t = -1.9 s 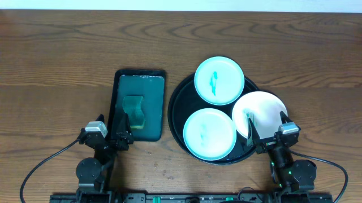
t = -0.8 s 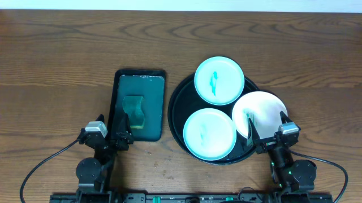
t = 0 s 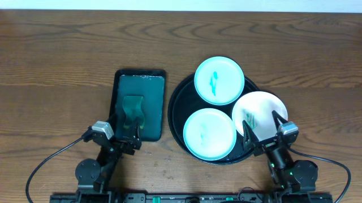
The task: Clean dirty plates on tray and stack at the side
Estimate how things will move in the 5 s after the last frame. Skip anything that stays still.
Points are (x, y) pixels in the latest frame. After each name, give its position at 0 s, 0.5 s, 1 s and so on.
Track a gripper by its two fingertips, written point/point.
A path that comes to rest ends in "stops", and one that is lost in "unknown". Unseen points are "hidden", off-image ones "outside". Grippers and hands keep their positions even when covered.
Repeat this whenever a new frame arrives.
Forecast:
green sponge: (134, 112) (134, 112) (134, 112) (134, 112) (134, 112) (134, 112) (134, 112) (134, 113) (134, 110) (134, 106) (175, 105)
robot's left gripper: (117, 115)/(137, 118) (109, 115)/(132, 111) (112, 127)/(140, 117) (109, 122)/(136, 115) (106, 122)/(134, 114) (115, 115)/(138, 109) (128, 111)/(140, 107) (132, 113)/(134, 113) (129, 112)/(130, 112) (133, 104)/(134, 104) (176, 105)/(178, 105)
robot's right gripper: (244, 121)/(270, 112) (252, 113)/(281, 108) (237, 108)/(261, 108) (231, 136)/(244, 137) (232, 136)/(233, 136) (231, 131)/(231, 131) stops

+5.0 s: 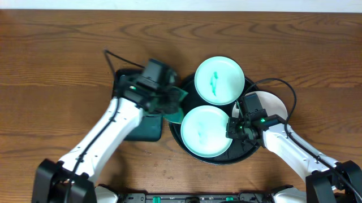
green sponge: (175, 105) (181, 110) (187, 115) (197, 120) (216, 132) (211, 136) (210, 128) (211, 117) (214, 122) (200, 119) (186, 117)
mint green plate with bold smear: (219, 81) (223, 82) (228, 83) (234, 85) (237, 85) (237, 85) (238, 86) stops
white plate: (260, 116) (260, 121) (260, 125) (264, 130) (268, 129) (266, 131) (264, 133) (262, 135) stops
round black tray: (217, 117) (217, 117) (218, 118) (221, 118) stops
robot's left gripper: (176, 105)/(178, 105) (207, 127)/(209, 127) (192, 130)/(193, 130) (200, 120)/(201, 120) (223, 135)/(224, 135) (214, 139)/(215, 139) (189, 124)/(190, 124) (203, 114)/(204, 114) (217, 130)/(219, 130) (189, 118)/(190, 119) (182, 114)/(183, 114)

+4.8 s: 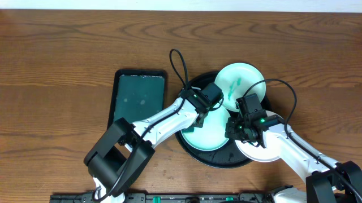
green sponge: (195, 117) (169, 116) (142, 115) (127, 113) stops
mint green plate: (206, 126) (208, 121) (210, 116) (201, 101) (170, 84) (147, 76) (143, 68) (143, 68) (145, 68) (148, 71) (149, 75)
robot's left gripper: (182, 116)/(183, 117) (153, 97)/(155, 97) (119, 105)/(129, 103) (107, 105)/(128, 98) (96, 119)/(121, 111) stops
robot's right gripper: (230, 131)/(230, 131) (231, 130)/(231, 130) (233, 127)/(233, 127) (237, 99)/(237, 99) (187, 75)/(187, 75) (171, 66)/(171, 66) (166, 62)/(166, 62) (160, 63)/(160, 63) (161, 63)/(161, 63) (161, 63)/(161, 63) (167, 64)/(167, 64)

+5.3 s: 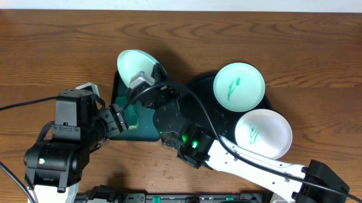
mint green plate: (141, 73) (159, 82) (254, 78) (319, 98) (332, 107) (340, 113) (304, 104) stops
robot's right gripper: (158, 66)/(158, 66) (184, 72)/(184, 72) (281, 73)/(281, 73) (343, 118)/(343, 118) (330, 107)/(333, 111) (324, 118)/(324, 118) (281, 101)/(284, 104) (280, 80)/(289, 83) (287, 119)/(300, 125) (288, 141)/(288, 141) (278, 133)/(279, 133)

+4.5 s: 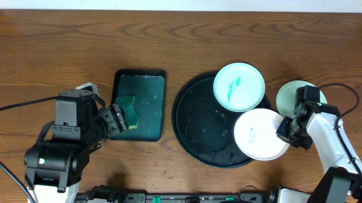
mint green plate with bold smear: (239, 87) (239, 87) (238, 87) (236, 87) (228, 89) (229, 88) (234, 84) (238, 80) (240, 78) stops
white plate: (262, 134) (263, 129) (263, 124) (260, 123) (238, 122) (211, 134) (210, 129) (208, 124) (208, 121) stops
robot's left gripper: (96, 120)/(121, 112) (96, 120)/(121, 112) (96, 120)/(121, 112) (96, 120)/(121, 112) (96, 120)/(121, 112) (96, 120)/(121, 112) (96, 120)/(121, 112) (96, 120)/(121, 111) (96, 117)/(121, 108) (103, 113)/(124, 108) (123, 114)/(128, 113)
robot's right gripper: (288, 141)/(288, 141) (278, 133)/(279, 133) (287, 123)/(300, 133) (285, 135)/(285, 135) (263, 127)/(263, 127) (231, 132)/(231, 132) (236, 122)/(236, 122) (230, 117)/(235, 116) (236, 115)/(242, 114) (237, 117)/(243, 117) (237, 120)/(243, 120)

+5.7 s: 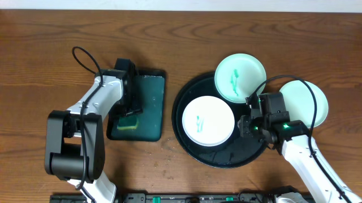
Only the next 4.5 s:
green sponge: (127, 114) (127, 110) (128, 105) (167, 101) (204, 116) (205, 115) (206, 114) (203, 119) (196, 125) (200, 116)
robot's left gripper: (119, 117)/(134, 113) (125, 116)/(127, 116) (124, 105)/(126, 105) (165, 102)/(167, 102) (204, 118)/(205, 118) (190, 116)/(191, 116) (208, 117)/(209, 117) (218, 127)/(219, 127) (193, 125)/(195, 125) (194, 115)/(195, 115)
robot's right gripper: (239, 124)/(245, 124) (238, 122)/(245, 122) (232, 118)/(236, 118) (231, 118)/(231, 118) stops

